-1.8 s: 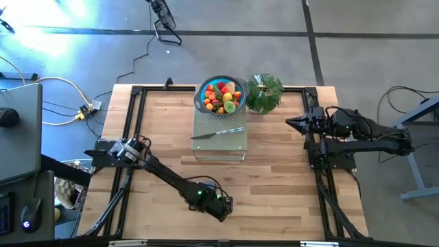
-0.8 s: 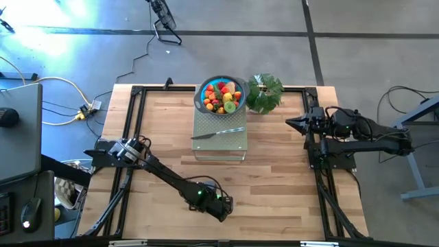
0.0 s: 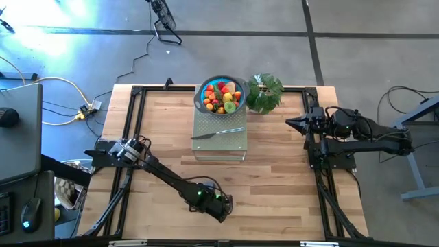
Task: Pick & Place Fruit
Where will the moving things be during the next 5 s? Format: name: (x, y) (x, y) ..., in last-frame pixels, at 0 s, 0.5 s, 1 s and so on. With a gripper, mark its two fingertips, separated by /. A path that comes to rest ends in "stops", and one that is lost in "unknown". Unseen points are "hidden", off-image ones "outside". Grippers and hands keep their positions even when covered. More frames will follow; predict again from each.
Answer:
robot's left gripper: (212, 205)/(222, 204) (213, 204)/(223, 203) (211, 204)/(227, 202) (214, 205)/(229, 203) (213, 205)/(229, 202) (213, 204)/(229, 203) (214, 205)/(229, 204) (214, 205)/(229, 204) (212, 200)/(227, 206) (217, 193)/(225, 208) (216, 180)/(217, 197)

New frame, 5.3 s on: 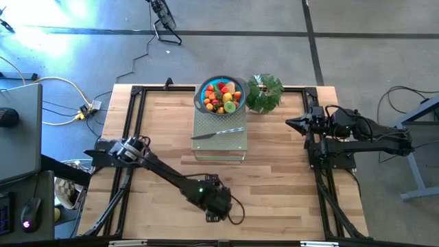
robot's left gripper: (218, 188)/(219, 205) (220, 193)/(221, 210) (224, 195)/(225, 213) (219, 194)/(220, 211) (216, 194)/(218, 211) (217, 196)/(219, 209) stops

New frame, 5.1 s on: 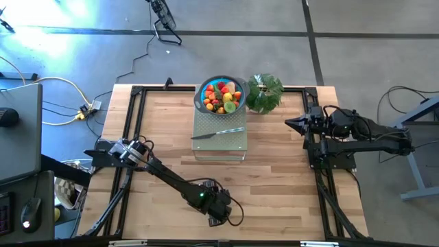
green toy fruit: hidden hidden (226, 185) (227, 158) (223, 116) (218, 82) (218, 82) (219, 82) (220, 86) stops
robot's left gripper: (219, 196)/(221, 207) (221, 194)/(223, 206) (221, 190)/(224, 202) (222, 158)/(229, 170) (216, 110)/(226, 117) (208, 83)/(218, 88) (209, 85)/(219, 90) (210, 83)/(220, 88) (210, 84)/(220, 89) (212, 86)/(222, 91) (212, 86)/(222, 92)

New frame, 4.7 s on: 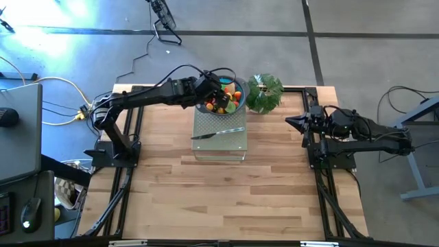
robot's left gripper: (212, 86)/(222, 91) (213, 86)/(224, 91) (214, 86)/(224, 92) (214, 86)/(224, 92) (213, 85)/(226, 92) (213, 84)/(227, 92) (213, 85)/(227, 91) (224, 91)/(236, 104) (224, 96)/(234, 111) (215, 109)/(221, 129) (216, 111)/(222, 131)

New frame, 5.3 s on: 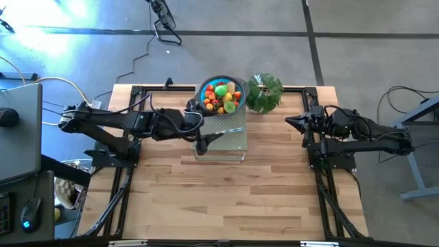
robot's left gripper: (218, 113)/(223, 133) (217, 113)/(223, 132) (220, 121)/(222, 129) (223, 137)/(223, 137) (222, 138)/(222, 138) (222, 138)/(222, 138) (217, 143)/(217, 144) (209, 151)/(209, 152) (200, 151)/(200, 151) (178, 148)/(178, 149) (160, 145)/(160, 145)
robot's right gripper: (285, 120)/(285, 120) (285, 120)/(285, 120) (285, 120)/(285, 120) (284, 134)/(284, 134) (284, 131)/(284, 131) (284, 131)/(284, 131) (284, 131)/(284, 131) (284, 134)/(284, 134) stops

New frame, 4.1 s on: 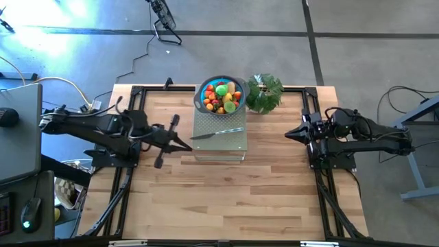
robot's left gripper: (195, 150)/(195, 151) (174, 148)/(174, 148) (159, 145)/(159, 146) (154, 144)/(154, 144) (160, 147)/(160, 148) (170, 154)/(170, 154) stops
robot's right gripper: (284, 136)/(284, 136) (284, 136)/(284, 135) (284, 136)/(284, 135) (284, 136)/(284, 135) (284, 136)/(284, 135) (284, 136)/(284, 136) (284, 135)/(284, 135) (304, 126)/(304, 126) (305, 122)/(305, 122) (291, 127)/(291, 127) (283, 132)/(283, 131)

